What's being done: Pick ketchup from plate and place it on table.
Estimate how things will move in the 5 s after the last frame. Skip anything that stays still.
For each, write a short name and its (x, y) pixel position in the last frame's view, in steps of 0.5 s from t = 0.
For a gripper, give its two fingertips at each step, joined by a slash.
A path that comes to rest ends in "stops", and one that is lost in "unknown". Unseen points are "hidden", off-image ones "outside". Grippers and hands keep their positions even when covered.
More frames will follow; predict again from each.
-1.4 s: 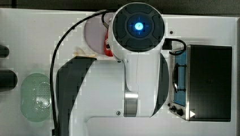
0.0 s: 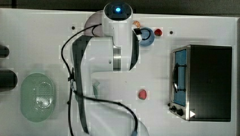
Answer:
red ketchup bottle: hidden hidden (107, 37) (106, 36) (106, 33) (111, 32) (125, 38) (137, 54) (130, 67) (127, 72) (127, 72)
gripper: (124, 62)/(107, 55) (123, 50)/(107, 47) (120, 44)/(105, 43) (114, 46)/(104, 46) (116, 44)/(106, 44) (121, 41)/(109, 40) (134, 50)/(118, 46) (146, 76)/(133, 70) (138, 83)/(127, 79) (137, 85)/(122, 80) (139, 80)/(123, 71)

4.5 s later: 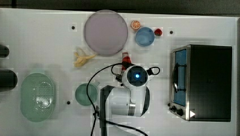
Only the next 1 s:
gripper: (136, 85)/(122, 80) (139, 80)/(123, 72) (139, 77)/(121, 63)

